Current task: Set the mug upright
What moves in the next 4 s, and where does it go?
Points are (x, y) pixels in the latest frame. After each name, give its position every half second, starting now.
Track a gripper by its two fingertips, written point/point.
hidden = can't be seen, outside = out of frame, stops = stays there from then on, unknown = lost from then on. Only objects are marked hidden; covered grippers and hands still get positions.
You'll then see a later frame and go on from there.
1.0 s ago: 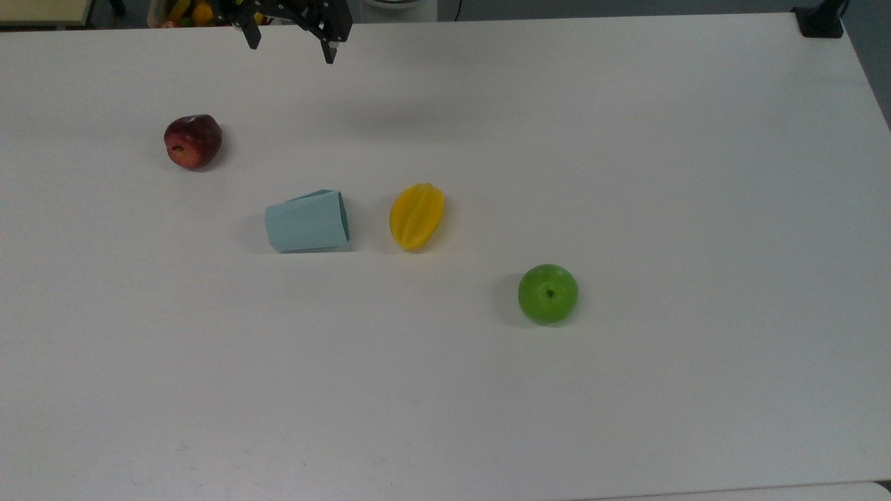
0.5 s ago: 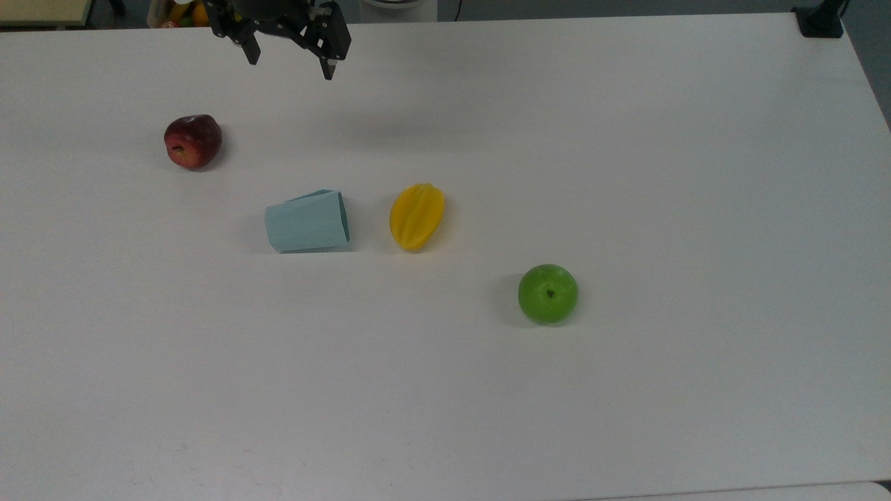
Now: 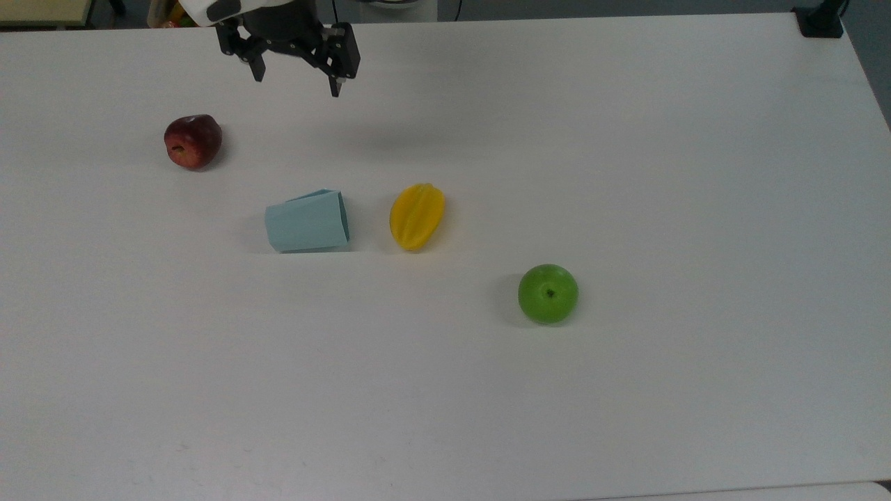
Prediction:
light blue faceted mug: (308, 223) (308, 223) (308, 223) (307, 224) (306, 226) (316, 222) (322, 215) (330, 213) (323, 212)
gripper: (264, 78)/(333, 92) (291, 133)/(358, 144) (314, 185)/(374, 190) (301, 215)/(340, 221) (307, 220)/(308, 220) (305, 210)/(305, 210) (306, 205)/(306, 205) (311, 210)/(311, 210) (273, 208)/(297, 209)

